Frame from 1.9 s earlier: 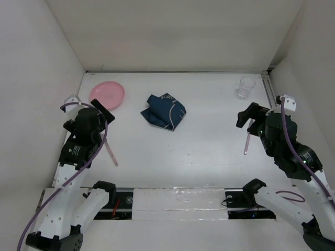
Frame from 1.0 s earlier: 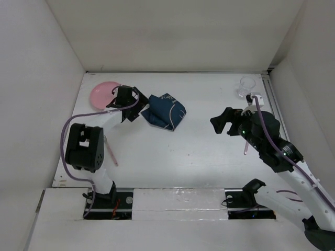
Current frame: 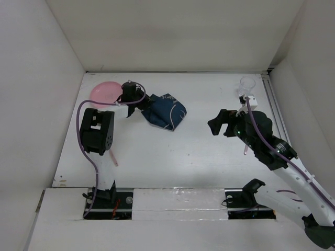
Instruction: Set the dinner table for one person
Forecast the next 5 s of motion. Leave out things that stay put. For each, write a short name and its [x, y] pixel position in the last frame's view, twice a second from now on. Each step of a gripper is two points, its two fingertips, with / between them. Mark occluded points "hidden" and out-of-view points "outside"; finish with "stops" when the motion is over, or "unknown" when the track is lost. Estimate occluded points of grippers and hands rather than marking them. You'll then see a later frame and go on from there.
dark blue cloth placemat: [165, 111] [165, 109] [165, 104] [187, 121] [180, 98] [172, 75] [177, 75] [187, 125] [187, 129] stops
robot's left gripper: [153, 102]/[154, 101] [155, 96]/[155, 96] [167, 88]/[167, 88] [194, 109]/[194, 109] [201, 129]/[201, 129] [169, 49]/[169, 49] [194, 67]/[194, 67] [191, 148]/[207, 156] [166, 128]/[184, 124] [149, 150]/[163, 141] [158, 145]/[165, 140]
robot's right gripper: [209, 121]/[226, 120] [211, 120]/[228, 119] [212, 120]/[229, 119] [217, 121]/[234, 121] [221, 120]/[237, 123] [216, 119]/[233, 121] [216, 118]/[232, 121] [219, 121]/[235, 124] [206, 127]/[222, 131] [211, 137]/[224, 145] [211, 140]/[221, 148]

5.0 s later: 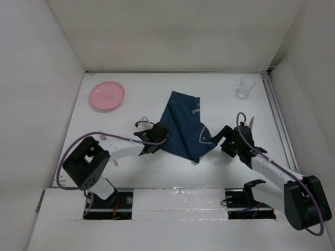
dark blue cloth placemat: [186, 129] [186, 129] [186, 129] [185, 129] [188, 117] [168, 91] [164, 97] [163, 104] [164, 108] stops
robot's left gripper: [158, 145]/[165, 140] [162, 144]/[162, 144] [161, 145]/[161, 145] [160, 145]/[160, 145] [167, 113]/[167, 113] [145, 55]/[145, 55] [144, 61]/[144, 61] [146, 70]/[146, 70] [145, 78]/[145, 78] stops
robot's right gripper: [211, 140]/[221, 148] [210, 140]/[220, 148] [212, 142]/[216, 146] [214, 141]/[214, 141] [213, 118]/[213, 118] [215, 81]/[215, 81] [220, 76]/[222, 77] [195, 118]/[206, 122] [186, 146]/[195, 154] [176, 136]/[182, 147] [179, 140]/[180, 142]

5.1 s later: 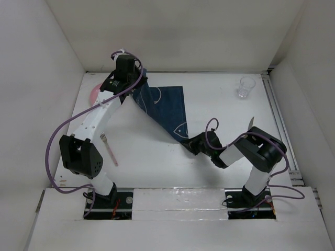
dark blue cloth placemat: [165, 108] [166, 104] [181, 111] [183, 92] [180, 84] [179, 92] [181, 105] [181, 105] [181, 107] stops
robot's left gripper: [145, 78]/[145, 78] [146, 77]/[146, 77] [139, 75]/[139, 75] [141, 63]/[141, 62] [139, 37]/[139, 37] [146, 92]/[148, 89] [134, 96]/[145, 84] [148, 113]/[162, 104] [145, 117]/[159, 109] stops
robot's right gripper: [181, 141]/[181, 141] [191, 128]/[191, 128] [215, 105]/[215, 105] [223, 56]/[223, 56] [222, 42]/[222, 42] [217, 104]/[217, 104] [210, 97]/[224, 104] [198, 101]/[213, 105] [199, 112]/[214, 115] stops

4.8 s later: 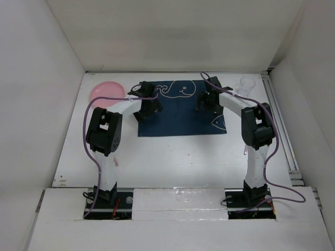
pink plate: [107, 95] [107, 95] [107, 95] [107, 95] [107, 95] [107, 95] [107, 93] [149, 75] [175, 87] [182, 99] [182, 101]
robot's left gripper: [144, 120]/[158, 112] [145, 118]/[159, 110] [145, 118]/[159, 110] [145, 109]/[160, 101] [108, 97]/[118, 81] [89, 110]/[96, 96] [98, 106]/[98, 106] [128, 82]/[129, 81] [168, 99]/[168, 99] [166, 104]/[166, 104] [156, 111]/[170, 103]
robot's right gripper: [198, 112]/[213, 115] [198, 112]/[213, 115] [196, 114]/[211, 116] [197, 112]/[213, 115] [195, 93]/[212, 94] [184, 110]/[201, 108] [185, 109]/[201, 106] [189, 109]/[205, 108] [205, 105]/[223, 106] [208, 105]/[226, 107] [212, 103]/[229, 106]

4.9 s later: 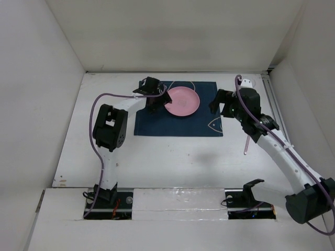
clear drinking glass: [245, 87] [245, 87] [237, 87] [229, 87] [220, 82] [211, 76] [210, 83] stops
pink-handled knife: [249, 135] [249, 135] [249, 135] [249, 135] [249, 135] [249, 135] hidden hidden [249, 135] [249, 135] [243, 131]
robot's left gripper: [158, 110]/[170, 102] [145, 105]/[160, 95] [143, 116]/[158, 108] [144, 118]/[159, 111] [145, 119]/[160, 111] [145, 123]/[160, 116] stops
robot's right gripper: [210, 104]/[227, 106] [235, 83]/[251, 91] [249, 86]/[260, 92] [250, 91]/[250, 91] [223, 87]/[223, 87] [219, 76]/[219, 77] [217, 83]/[218, 83] [215, 76]/[230, 80] [248, 109]/[262, 120] [241, 134]/[252, 144] [245, 134]/[245, 134]

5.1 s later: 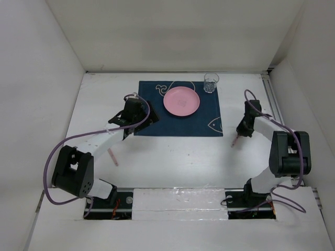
pink-handled knife: [241, 130] [219, 123] [210, 117] [213, 115] stops
pink-handled fork: [108, 149] [108, 149] [108, 149] [108, 149] [108, 149] [108, 149] [108, 149] [108, 147] [107, 145] [129, 105] [146, 111]
robot's left gripper: [144, 125]/[159, 118] [140, 124]/[154, 115] [137, 124]/[151, 114] [136, 124]/[151, 115] [136, 124]/[151, 114] [129, 122]/[143, 111] [108, 139]/[120, 124] [109, 159]/[118, 146] [113, 148]/[114, 148] [134, 108]/[134, 108] [148, 118]/[149, 118]
robot's right gripper: [240, 134]/[240, 134] [217, 124]/[217, 124] [211, 119]/[212, 119] [214, 118]/[215, 118] [214, 116]/[214, 116] [212, 111]/[216, 111] [187, 121]/[192, 120] stops

